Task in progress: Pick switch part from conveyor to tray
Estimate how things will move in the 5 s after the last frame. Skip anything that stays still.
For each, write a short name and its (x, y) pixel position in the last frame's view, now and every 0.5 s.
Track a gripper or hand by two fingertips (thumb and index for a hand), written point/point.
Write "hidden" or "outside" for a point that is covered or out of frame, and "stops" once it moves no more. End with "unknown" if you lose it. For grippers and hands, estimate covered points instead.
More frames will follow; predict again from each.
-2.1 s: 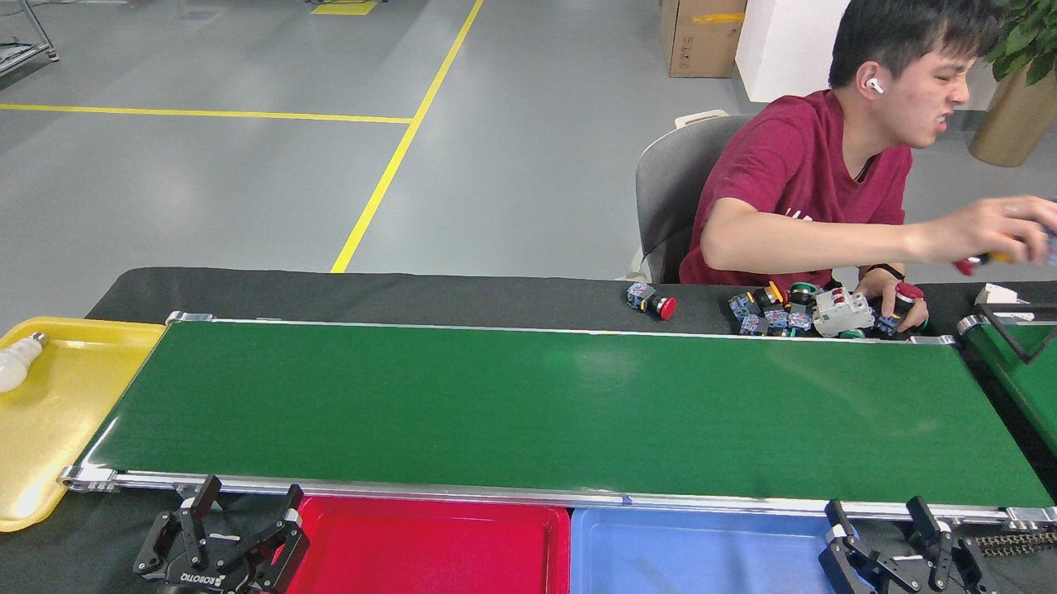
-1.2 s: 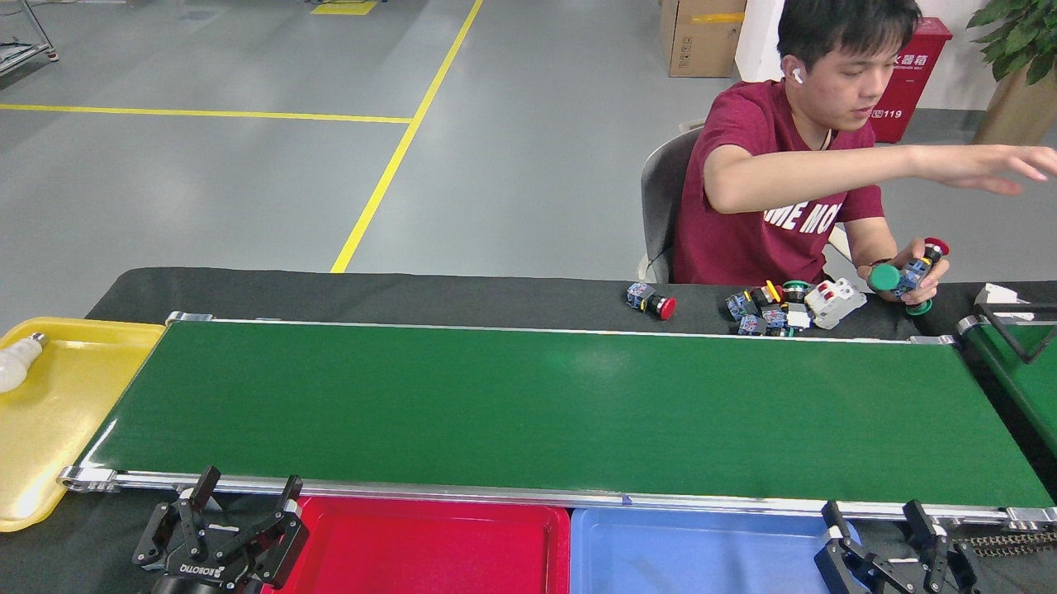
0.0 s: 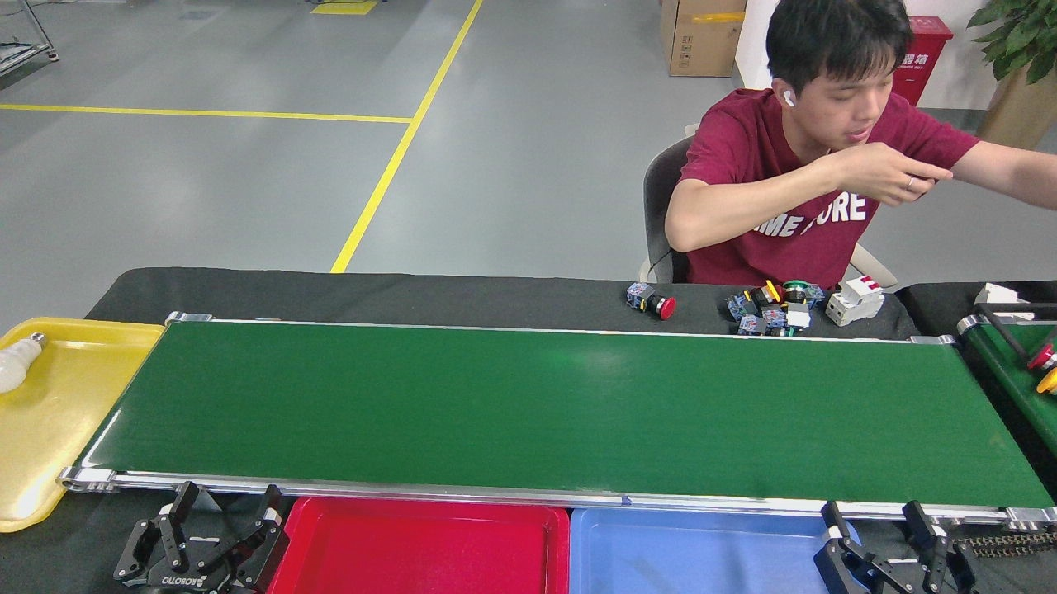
yellow push-button switch: (1054, 388) (1021, 402) (938, 419) (906, 417) (883, 409) (857, 408) (735, 461) (539, 558) (402, 590) (388, 592) (385, 592)
red push-button switch: (1050, 360) (1046, 382) (969, 414) (942, 411) (907, 398) (874, 392) (737, 430) (553, 516) (500, 541) stops
green push-button switch: hidden hidden (1047, 398) (972, 408) (946, 402) (933, 393) (898, 393) (869, 394) (835, 392) (800, 391) (761, 388)
green push-button switch: hidden hidden hidden hidden (998, 410) (969, 410) (937, 407) (907, 409) (873, 408) (840, 406) (801, 402)
red push-button switch: hidden hidden hidden hidden hidden (1037, 390) (997, 413) (968, 414) (928, 413) (891, 411) (852, 407)
green push-button switch: hidden hidden hidden hidden hidden hidden (1015, 370) (914, 363) (882, 362) (852, 360) (815, 356)
white circuit breaker: (856, 300) (856, 300) (856, 300) (856, 300) (857, 301) (861, 303) (864, 302) hidden (1044, 403) (1018, 422) (981, 422)
red push-button switch: (783, 322) (783, 322) (783, 322) (783, 322) (784, 322) (788, 321) (793, 318) (815, 310) (844, 300) hidden (1051, 367)
green push-button switch: (803, 292) (803, 292) (803, 292) (803, 292) (804, 293) (810, 295) (818, 297) (845, 293) (875, 271) hidden hidden
yellow push-button switch: (755, 300) (755, 300) (755, 300) (755, 300) (756, 301) (762, 303) (776, 304) (804, 295) (829, 272) hidden hidden
green push-button switch: (753, 327) (753, 327) (753, 327) (753, 327) (754, 327) (760, 328) (770, 329) stops
red push-button switch: hidden hidden hidden hidden hidden hidden hidden (830, 327) (855, 325) (849, 332) (844, 330)
hand on the left: (925, 185)/(951, 175) (929, 160)/(962, 154) (957, 165)/(986, 157) (943, 198)/(977, 194) (916, 215)/(947, 211) (775, 279)/(803, 275) (801, 309)/(830, 310) (839, 308)/(867, 312) (865, 287)/(893, 292) outside (891, 256)/(950, 252)
hand on the right: outside (970, 278)/(1017, 296) (1044, 245)/(1055, 253) outside outside (887, 266)/(904, 270) (859, 304)/(880, 309) outside outside outside (1001, 268)/(1030, 258)
robot's right gripper: (903, 505)/(828, 506) (900, 506)/(825, 506) (897, 507)/(822, 507) (942, 454)/(864, 434) (939, 424)/(868, 401) (888, 394)/(868, 389) (740, 439)/(721, 445) (570, 528)/(520, 579) (640, 466)/(583, 497) (911, 506)/(842, 516) (929, 519)/(861, 518)

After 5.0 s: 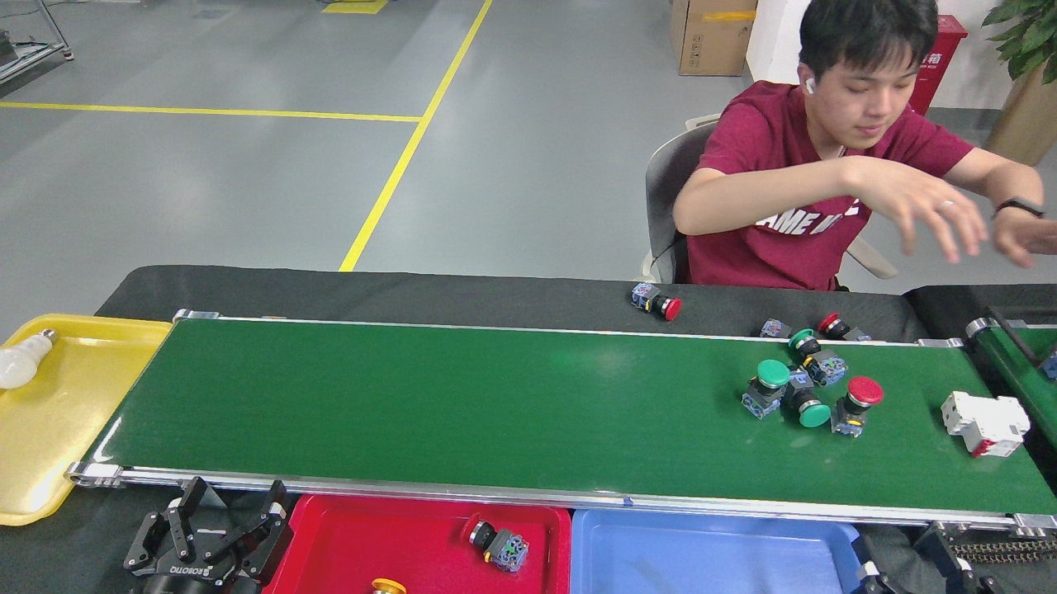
green push-button switch: (765, 388) (731, 386) (693, 381) (651, 375) (619, 375) (585, 374) (549, 373) (511, 371) (472, 370) (450, 413) (413, 503)
green push-button switch: (804, 403) (769, 399) (742, 392) (692, 411) (584, 485) (487, 558) hidden hidden hidden hidden hidden
red push-button switch: (856, 408) (820, 405) (781, 389) (727, 406) (624, 481) (510, 559) (487, 591) stops
green push-button switch: (817, 356) (785, 356) (753, 351) (727, 350) (698, 350) (665, 349) (631, 346) (596, 345) (558, 346) (534, 344) (506, 343)
white circuit breaker: (984, 422) (949, 422) (914, 420) (879, 419) (844, 417) (809, 415) (772, 411) (733, 408) (691, 404) (663, 404) (632, 404)
red push-button switch: (1052, 363) (1038, 402) (968, 432) (936, 433) (902, 432) (865, 429) (826, 424) (786, 420) (743, 416) (715, 395) (675, 371)
green push-button switch: hidden (1053, 380) (1028, 406) (977, 439) (943, 436) (905, 432) (864, 427) (822, 423) (777, 419) (747, 414) (721, 408)
yellow push-button switch: hidden hidden (1038, 440) (996, 437) (960, 441) (922, 440) (882, 434) (838, 429) (797, 426) (765, 407) (719, 380)
white circuit breaker: hidden hidden hidden (1051, 387) (1038, 408) (1009, 425) (971, 424) (931, 419) (886, 414) (860, 415) (828, 416)
green push-button switch: (776, 330) (779, 331) (833, 297) (955, 236) hidden hidden (1046, 390) (1010, 459) (954, 460) (925, 463) (891, 465)
red push-button switch: (656, 302) (663, 303) (778, 301) (893, 266) hidden hidden hidden (1016, 392) (954, 404) (927, 405) (896, 408)
red push-button switch: (844, 330) (846, 330) (883, 292) (1027, 223) hidden hidden hidden hidden (992, 393) (970, 410) (939, 412)
hand on the left: (910, 251)/(978, 244) (712, 311)/(690, 325) (813, 299)/(843, 295) (925, 256)/(969, 233) outside (793, 248)/(819, 241) outside outside outside outside outside
hand on the right: (1022, 264)/(1054, 251) (794, 305)/(805, 327) (851, 281)/(860, 302) (1001, 228)/(1021, 241) outside (885, 221)/(900, 229) outside outside outside outside outside
robot's left gripper: (205, 481)/(279, 484) (201, 480)/(275, 483) (203, 480)/(276, 483) (203, 480)/(276, 483) (203, 480)/(276, 483) (279, 430)/(347, 446) (473, 393)/(532, 429) (473, 365)/(531, 395) (453, 359)/(505, 380) (460, 376)/(462, 376) (428, 520)/(479, 575)
robot's right gripper: (928, 530)/(862, 531) (829, 428)/(764, 419) (786, 379)/(730, 369) (723, 366)/(697, 365) (582, 475)/(550, 497) (524, 521)/(467, 565) (694, 396)/(631, 406) (895, 481)/(820, 475) (864, 484)/(792, 478) (784, 435)/(717, 425) (748, 396)/(709, 391)

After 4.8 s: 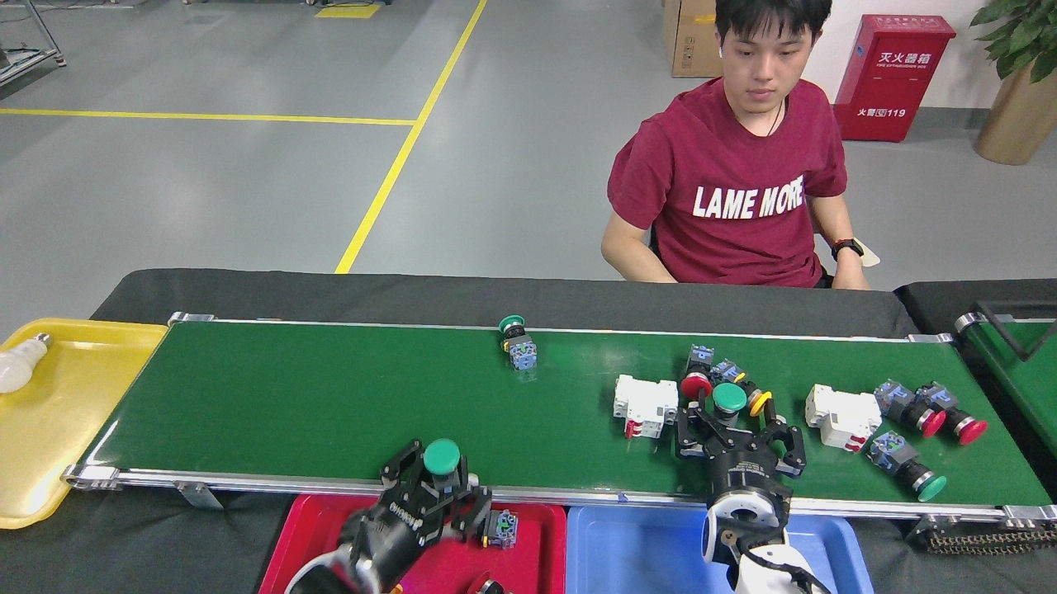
green push-button switch: (441, 469) (374, 549) (339, 538) (342, 536) (337, 540) (331, 543) (323, 546) (325, 544) (331, 540) stops
green push-button switch: (519, 343) (488, 341) (460, 340) (434, 338) (395, 339) (356, 341) (323, 345) (325, 348) (396, 484) (441, 574) (441, 577)
white circuit breaker: (646, 404) (612, 404) (579, 403) (549, 401) (507, 400) (466, 400) (426, 402) (398, 401) (392, 410) (374, 415) (340, 415)
red push-button switch: (699, 371) (643, 369) (615, 366) (587, 365) (547, 364) (508, 364) (470, 365) (444, 363) (418, 361) (390, 360) (358, 360)
green push-button switch: (727, 409) (713, 408) (696, 425) (499, 504) (500, 549) (497, 573) (493, 574) (496, 574) stops
yellow push-button switch: (742, 386) (688, 371) (659, 371) (632, 370) (591, 367) (550, 366) (511, 367) (484, 367) (458, 365) (430, 365) (398, 365)
white circuit breaker: (842, 416) (808, 416) (775, 414) (744, 414) (701, 409) (658, 405) (618, 404) (588, 405) (553, 395) (516, 385) (482, 381)
green push-button switch: (907, 465) (869, 465) (835, 465) (802, 464) (754, 459) (708, 455) (666, 452) (634, 452) (593, 432) (557, 413) (524, 406)
red push-button switch: (910, 408) (876, 408) (843, 408) (812, 404) (767, 401) (723, 397) (682, 394) (653, 396) (621, 389) (590, 378) (557, 370)
red push-button switch: (953, 412) (919, 412) (886, 412) (853, 411) (808, 406) (763, 402) (722, 399) (692, 399) (663, 400) (632, 399) (602, 438)
robot's left gripper: (471, 449)/(473, 450) (368, 522)/(426, 565) (232, 509)/(304, 523) (273, 439)/(341, 453) (345, 357)/(406, 365) (329, 343)/(390, 344) (302, 347)/(324, 345) (323, 346)/(327, 346) (380, 495)/(427, 537) (271, 483)/(339, 505) (227, 444)/(292, 466)
robot's right gripper: (767, 403)/(704, 394) (707, 392)/(697, 392) (673, 403)/(662, 404) (514, 484)/(447, 518) (536, 465)/(467, 493) (731, 388)/(660, 400) (830, 466)/(762, 472) (858, 495)/(785, 492) (714, 429)/(648, 432) (639, 395)/(607, 398) (610, 398)/(598, 400)

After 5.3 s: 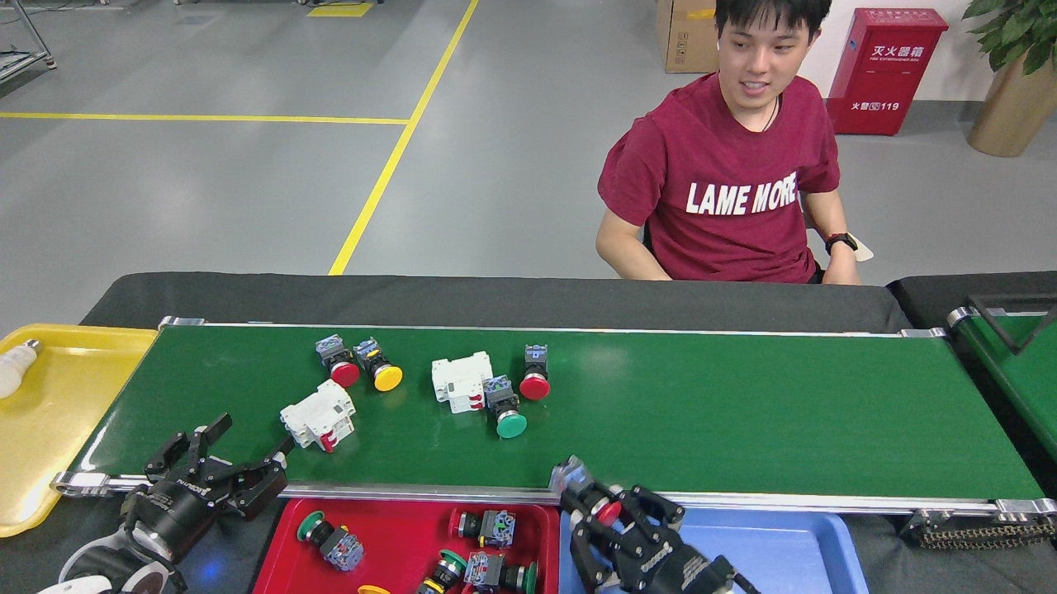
white circuit breaker: (319, 416) (293, 410) (276, 409) (293, 393) (415, 447) (607, 551) (624, 565) stops
red push-button switch: (339, 360) (309, 356) (281, 354) (252, 353) (220, 354) (186, 356) (151, 361) (108, 375) (93, 386) (87, 384) (80, 387)
yellow push-button switch: (378, 365) (348, 363) (319, 362) (297, 356) (268, 358) (235, 360) (205, 360) (173, 360) (141, 360) (113, 364) (98, 369)
white circuit breaker: (462, 381) (430, 380) (400, 380) (370, 379) (343, 379) (309, 381) (277, 381) (244, 381) (210, 380) (184, 375) (150, 377)
green push-button switch: (504, 406) (471, 406) (439, 405) (406, 406) (376, 405) (340, 408) (306, 408) (271, 408) (236, 403) (215, 396) (246, 407)
red push-button switch: (535, 371) (503, 371) (473, 370) (440, 371) (408, 371) (374, 373) (341, 373) (307, 373) (274, 373) (250, 365) (242, 353)
red push-button switch: (586, 492) (496, 579) (479, 591) stops
robot's left gripper: (232, 418)/(290, 438) (248, 404)/(302, 424) (286, 409)/(293, 411) (285, 400)/(291, 401) (431, 465)/(437, 470) (563, 530)/outside (399, 456)/(464, 489) (194, 477)/(268, 486) (201, 416)/(270, 418) (224, 394)/(242, 392) (241, 386)/(246, 386)
robot's right gripper: (578, 493)/(565, 502) (528, 531)/(477, 584) (696, 434)/(641, 454) (885, 482)/(815, 476) (861, 505)/(787, 499) (854, 500)/(780, 504) (885, 498)/(808, 498) (867, 504)/(792, 500) (869, 504)/(793, 499) (863, 501)/(787, 497) (860, 501)/(784, 498)

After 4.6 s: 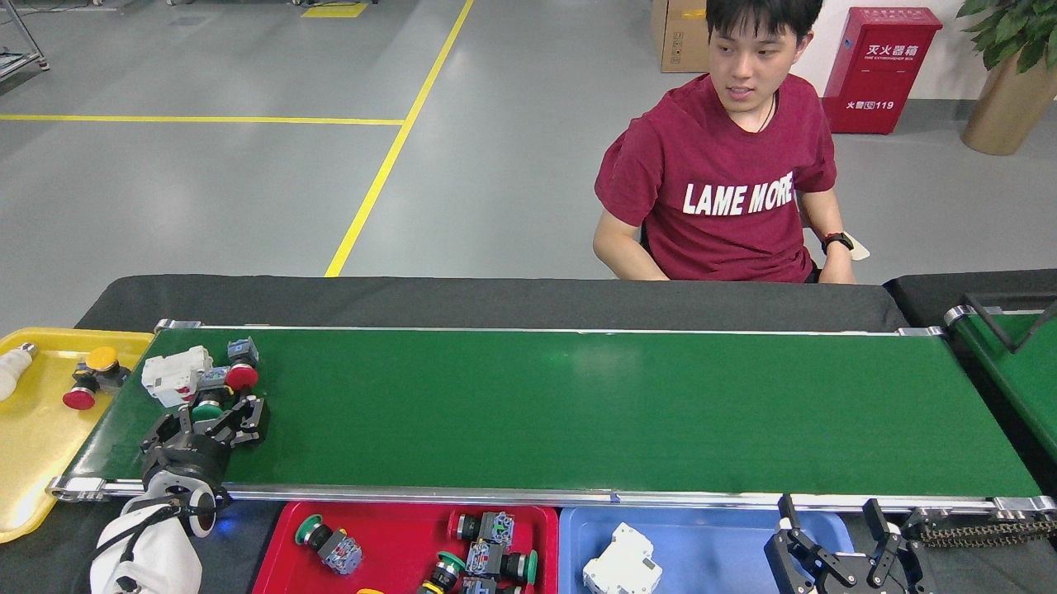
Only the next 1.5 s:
white circuit breaker: (177, 375) (141, 378) (109, 376) (56, 411)
green push-button switch: (210, 394) (261, 416) (368, 577) (373, 582)
red push-button switch: (243, 363) (240, 350) (212, 348) (180, 346)
robot's left gripper: (226, 388)/(235, 387) (267, 414)/(274, 416) (302, 526)/(363, 566) (158, 529)/(236, 535)

